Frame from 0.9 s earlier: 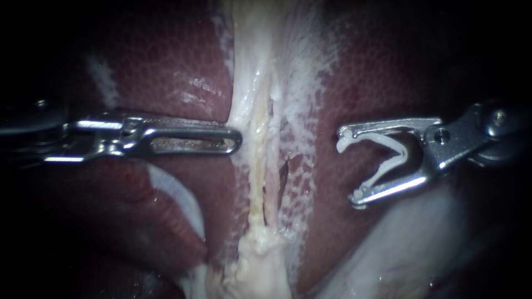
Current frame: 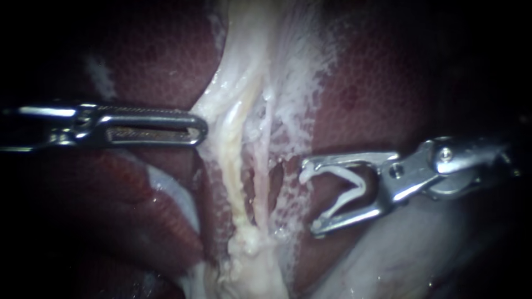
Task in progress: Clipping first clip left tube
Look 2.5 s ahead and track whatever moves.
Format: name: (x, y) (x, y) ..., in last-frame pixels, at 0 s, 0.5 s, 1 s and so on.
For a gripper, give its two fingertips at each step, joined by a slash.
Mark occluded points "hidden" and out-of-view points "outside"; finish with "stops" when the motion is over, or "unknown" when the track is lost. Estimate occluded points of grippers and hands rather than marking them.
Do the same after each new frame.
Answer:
white plastic clip: (334, 193) (306, 204) (278, 215) (249, 226) (241, 248) (229, 243)
pale yellow duct with attached tissue: (233, 149) (230, 151) (228, 153) (225, 154) stops
left gripper: (207, 131)/(204, 126) (205, 134)/(202, 129) (203, 137)/(200, 132) stops
right gripper: (301, 163)/(314, 233) (278, 176)/(285, 242) (255, 188)/(256, 251) (233, 201)/(227, 260) (211, 229)/(223, 282) (200, 224)/(213, 277)

